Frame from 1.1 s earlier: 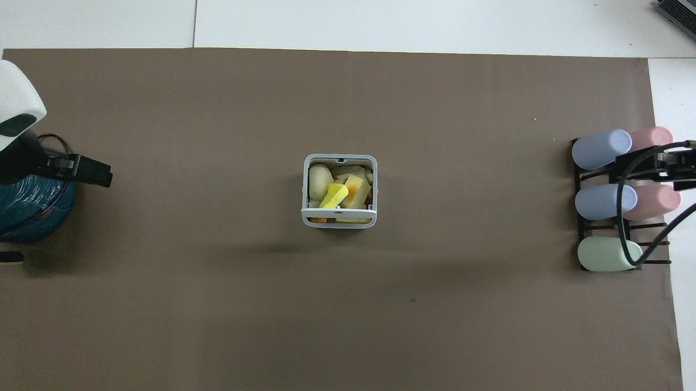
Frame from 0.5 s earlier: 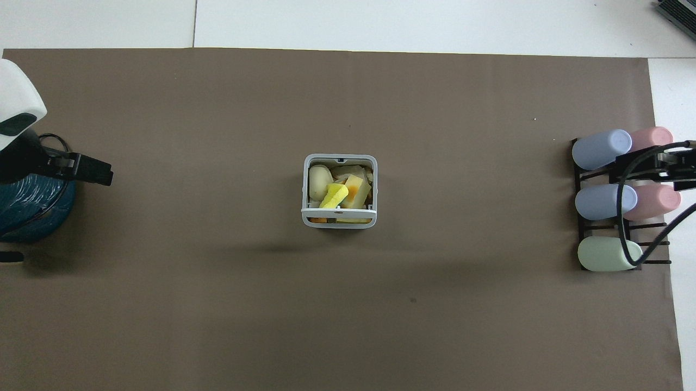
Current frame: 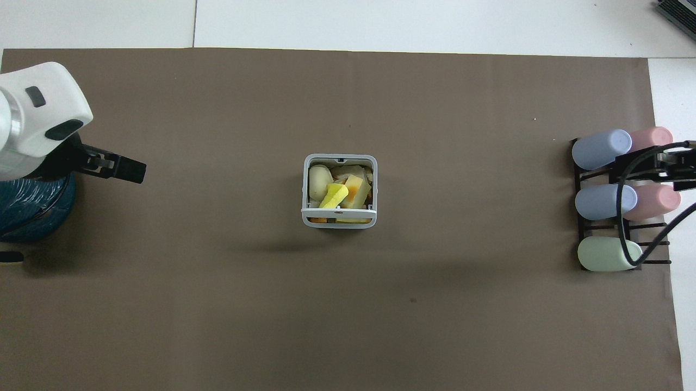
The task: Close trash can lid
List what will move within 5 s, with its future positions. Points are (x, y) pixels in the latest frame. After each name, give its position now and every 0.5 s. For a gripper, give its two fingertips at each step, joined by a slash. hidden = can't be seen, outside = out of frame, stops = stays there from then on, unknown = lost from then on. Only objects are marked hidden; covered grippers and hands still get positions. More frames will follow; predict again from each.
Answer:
white trash can lid: (339, 215) (339, 215) (339, 215) (339, 214) (339, 202) (339, 191) stops
robot's left gripper: (137, 173)/(79, 161) (206, 198)/(189, 192) (270, 228)/(269, 228) (322, 232)/(321, 232) (337, 199)/(336, 199) (338, 177)/(337, 177) (339, 175)/(338, 174) (308, 178)/(308, 178) (256, 182)/(225, 177) (145, 175)/(94, 164) (106, 199)/(53, 188)

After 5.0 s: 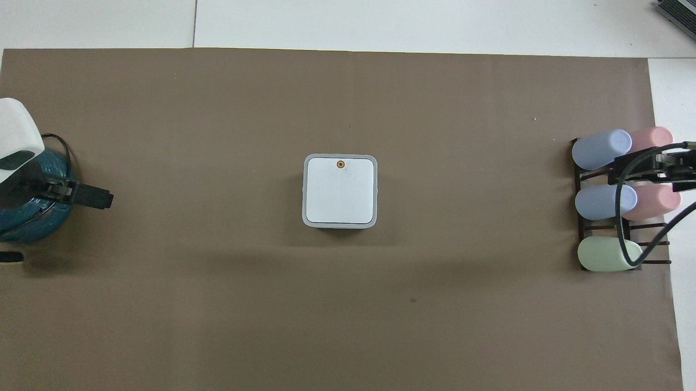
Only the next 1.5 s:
robot's left gripper: (106, 199)/(53, 188) (36, 187)/outside (13, 163)/outside (39, 165)/outside

